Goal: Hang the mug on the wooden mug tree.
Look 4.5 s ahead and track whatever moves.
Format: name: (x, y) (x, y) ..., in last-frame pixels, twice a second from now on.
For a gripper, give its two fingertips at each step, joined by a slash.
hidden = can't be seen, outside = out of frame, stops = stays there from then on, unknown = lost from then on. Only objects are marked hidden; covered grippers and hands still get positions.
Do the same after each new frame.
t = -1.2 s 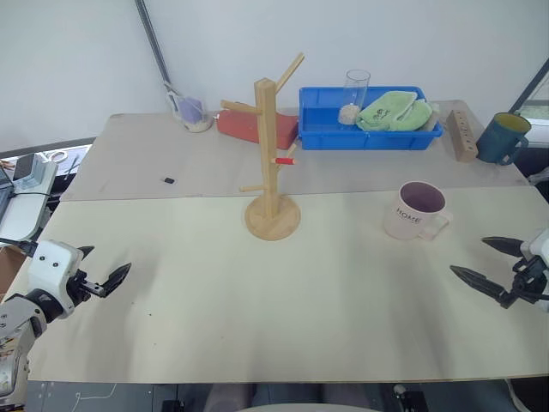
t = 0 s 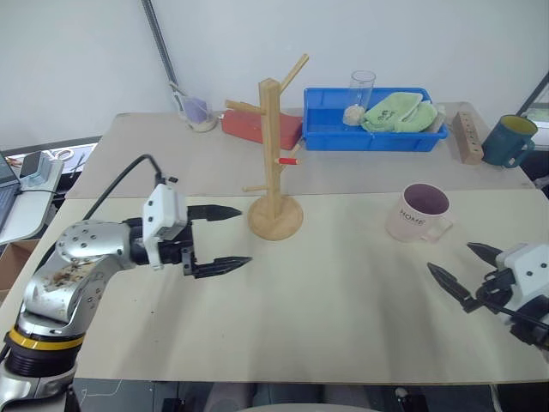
pink HOME mug: (415, 211) (415, 211) (415, 211) (414, 212) (390, 214) (324, 209) (287, 202) (279, 194) (270, 191) (262, 194)
left gripper: (243, 213)/(252, 258) (297, 215)/(299, 268) (309, 216)/(309, 270) (309, 215)/(309, 267) (270, 210)/(278, 257) (214, 201)/(232, 239) (196, 194)/(219, 230) (203, 189)/(226, 226) (200, 185)/(224, 222) (190, 181)/(216, 216)
right gripper: (427, 263)/(468, 245) (429, 247)/(473, 243) (429, 235)/(465, 237) (428, 227)/(447, 228) (409, 218)/(416, 212) (334, 190)/(336, 181) (289, 173)/(289, 164) (279, 165)/(279, 156) (287, 164)/(288, 143) (310, 170)/(312, 127)

